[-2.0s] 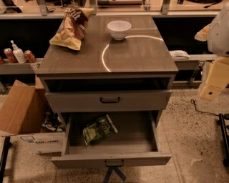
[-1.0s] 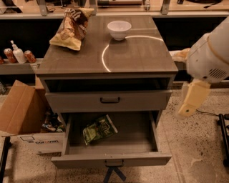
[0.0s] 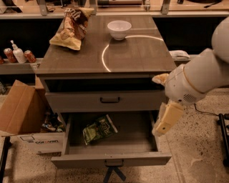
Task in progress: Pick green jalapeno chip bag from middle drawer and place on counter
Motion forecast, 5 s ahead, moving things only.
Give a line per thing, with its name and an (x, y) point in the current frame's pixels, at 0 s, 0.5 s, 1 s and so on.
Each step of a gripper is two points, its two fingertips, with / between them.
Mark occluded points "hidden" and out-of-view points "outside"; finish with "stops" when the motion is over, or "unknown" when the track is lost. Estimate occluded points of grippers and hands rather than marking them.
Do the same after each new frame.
robot gripper: (155, 134)/(152, 79) (137, 143)/(138, 95) (128, 148)/(131, 104) (124, 151)/(128, 110) (120, 153)/(125, 115) (115, 154)/(121, 119) (111, 154)/(118, 122) (109, 154)/(118, 122) (109, 153)/(117, 122) (105, 149)/(112, 118) (102, 144)/(107, 114)

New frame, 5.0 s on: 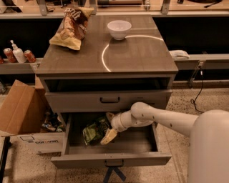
green jalapeno chip bag: (100, 129) (100, 129) (100, 129) (100, 129) (100, 129) (100, 129) (99, 129) (95, 128) (96, 127) (99, 126) (99, 127)
robot gripper: (102, 144)/(107, 114) (98, 143)/(105, 114) (92, 144)/(102, 115) (89, 144)/(101, 115) (88, 144)/(100, 116) (86, 145)/(98, 118) (86, 145)/(95, 122) (87, 140)/(92, 126) (89, 135)/(92, 127) (91, 132)/(94, 125) (92, 133)/(94, 126)

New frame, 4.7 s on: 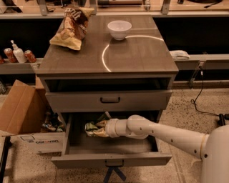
green jalapeno chip bag: (100, 126) (99, 127) (99, 130) (101, 133) (102, 137) (106, 133) (110, 128) (115, 121) (121, 111) (127, 89) (135, 63)
robot gripper: (93, 132)/(95, 125) (92, 134)/(94, 126) (92, 137)/(94, 130) (93, 142)/(95, 134) (94, 146)/(96, 138) (98, 142)/(100, 133) (102, 138)/(104, 129) (106, 133)/(108, 123) (111, 123)/(113, 113) (117, 102)/(119, 91) (125, 76)/(127, 65)

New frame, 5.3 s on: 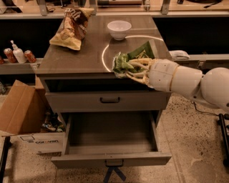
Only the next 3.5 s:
green jalapeno chip bag: (136, 61) (139, 52) (140, 46) (140, 42) (141, 38) (137, 51) stops
robot gripper: (126, 74)/(128, 62) (129, 64)/(132, 53) (130, 57)/(133, 47) (130, 51)/(134, 41) (130, 45)/(134, 36) (127, 52)/(140, 30) (127, 61)/(151, 21) (130, 60)/(156, 18)

